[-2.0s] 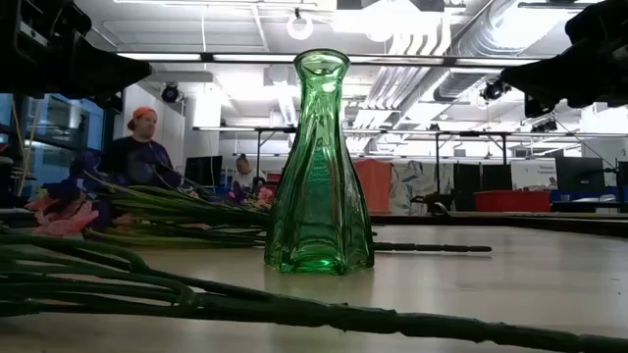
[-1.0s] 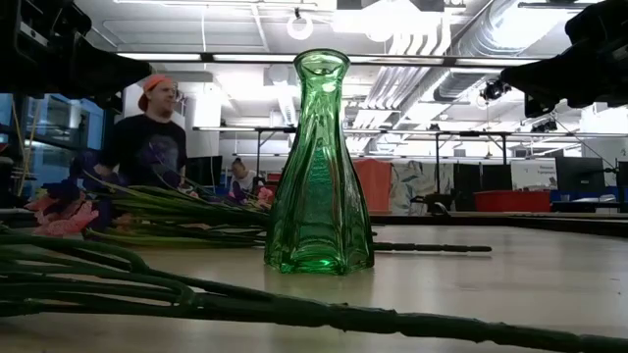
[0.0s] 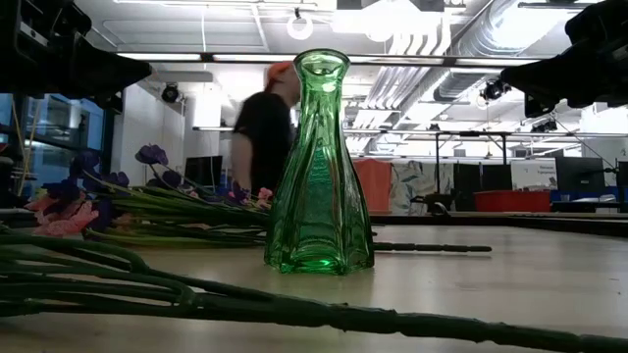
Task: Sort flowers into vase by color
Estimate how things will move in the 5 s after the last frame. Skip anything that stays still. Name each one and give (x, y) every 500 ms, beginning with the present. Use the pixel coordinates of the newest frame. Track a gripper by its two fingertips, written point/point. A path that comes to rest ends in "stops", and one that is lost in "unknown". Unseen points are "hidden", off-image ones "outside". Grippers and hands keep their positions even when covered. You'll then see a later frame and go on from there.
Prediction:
purple flower bunch: (267, 209) (267, 209) (267, 209) (267, 209) (267, 209) (267, 209) (267, 209) (267, 209) (268, 197) (276, 140) (283, 83)
robot's right gripper: (503, 76)/(503, 76) (503, 76)/(503, 76) (503, 77)/(503, 77) (503, 76)/(503, 76) outside (390, 45)/(390, 45) (346, 133)/(348, 140) (346, 192)/(343, 194) (344, 226)/(342, 223) (343, 213)/(342, 213) (342, 111)/(342, 111)

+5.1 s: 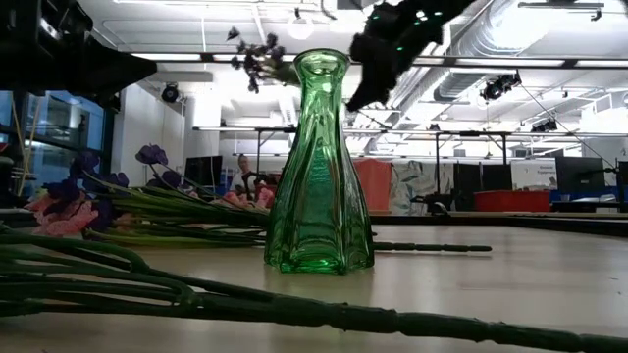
purple flower bunch: (285, 72) (304, 38) (320, 11) (319, 6) (319, 1) (319, 0) (313, 1) (287, 7) (282, 15) (277, 24) (278, 37)
robot's left gripper: (156, 68)/(156, 68) outside (188, 7)/(188, 4) outside outside outside outside (292, 23)/(292, 23) (299, 61)/(299, 61) (289, 54)/(289, 54) (292, 71)/(292, 71)
robot's right gripper: (350, 107)/(350, 107) (361, 74)/(361, 74) (346, 41)/(346, 41) (339, 6)/(339, 6) outside (325, 1)/(325, 1) outside/(324, 1) outside/(347, 19) outside/(365, 25) outside/(366, 29) (368, 1)/(366, 31)

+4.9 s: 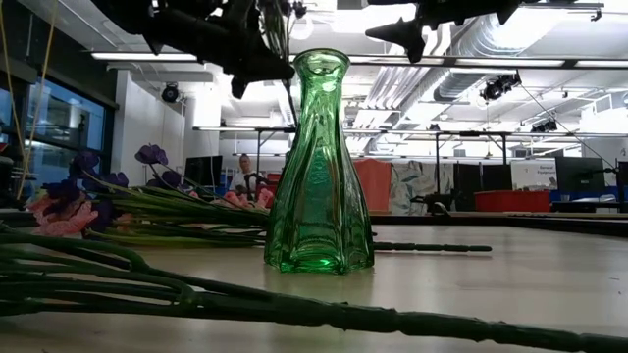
purple flower bunch: (278, 35) (281, 43) (292, 67) stops
purple flower bunch: (182, 206) (182, 206) (182, 206) (182, 206) (182, 206) (182, 206) (182, 206) (170, 180) (142, 116) hidden hidden
robot's left gripper: (291, 72)/(291, 72) (288, 81)/(290, 68) (264, 90)/(268, 71) (208, 94)/(216, 73) (158, 97)/(167, 75) (152, 66)/(151, 35) (162, 60)/(165, 32) (172, 66)/(178, 40) (179, 16)/outside outside outside
robot's right gripper: (368, 1)/(366, 31) (368, 1)/(366, 31) (368, 1)/(366, 30) outside/(382, 34) (461, 9)/(436, 58) (348, 140)/(347, 165) (316, 212)/(315, 213) (314, 239)/(314, 236) (293, 137)/(293, 137) (296, 12)/(296, 13) outside

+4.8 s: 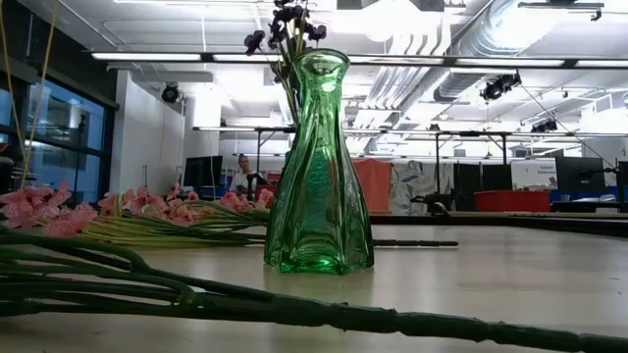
purple flower bunch: (290, 65) (290, 65) (290, 65) (290, 65) (290, 65) (290, 65) (290, 65) (292, 65) (298, 66) (305, 67) (307, 66)
purple flower bunch: hidden hidden hidden hidden hidden hidden hidden (200, 14) (229, 26) (257, 39) (278, 46)
robot's left gripper: outside outside outside outside outside outside outside (220, 56)/(220, 56) (266, 78)/(266, 78) (286, 86)/(286, 86) (299, 96)/(299, 96)

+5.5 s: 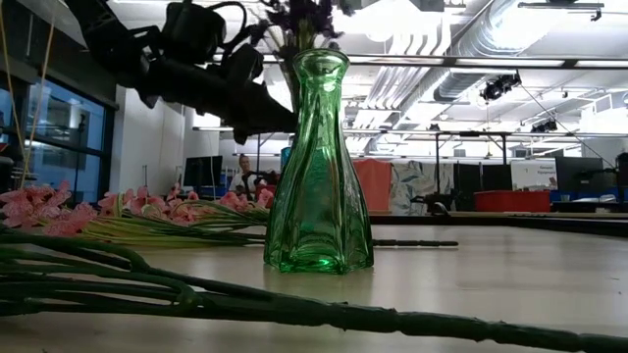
purple flower bunch: (307, 65) (300, 65) (290, 67) (290, 67) (290, 68) (290, 69) (290, 69) (290, 69) (290, 69) hidden hidden
purple flower bunch: (296, 51) (299, 55) (286, 59) stops
purple flower bunch: (177, 294) (177, 294) (177, 294) (177, 294) (177, 294) (177, 294) (177, 294) (177, 294) (177, 294) (177, 294) (135, 183)
blue glass vase: (302, 184) (296, 184) (283, 184) (282, 184) (281, 184) (281, 184) (281, 184) (281, 184) hidden hidden hidden
robot's left gripper: (301, 124)/(301, 124) (296, 136)/(296, 136) (280, 137)/(284, 128) (275, 104)/(278, 94) (219, 110)/(222, 95) (139, 89)/(126, 49) (144, 88)/(130, 52) (151, 90)/(140, 58) (153, 91)/(145, 59) (153, 91)/(145, 59) (163, 57)/(155, 16)
robot's right gripper: outside outside outside outside outside outside outside outside/(391, 142) (187, 210)/(244, 216) (111, 346)/(191, 272) (220, 307)/(223, 303)

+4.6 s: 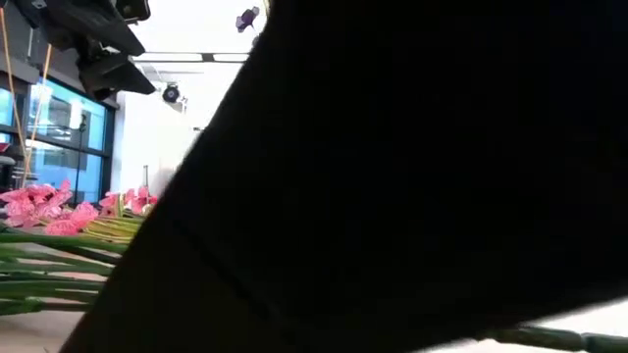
purple flower bunch: (177, 294) (124, 155) (54, 69) hidden hidden hidden hidden hidden hidden hidden hidden
robot's left gripper: (153, 91)/(145, 59) (169, 28)/outside outside outside outside outside outside outside outside outside (215, 15)/(215, 15)
robot's right gripper: outside/(179, 288) (253, 255)/(255, 250) outside outside outside outside outside outside outside outside outside

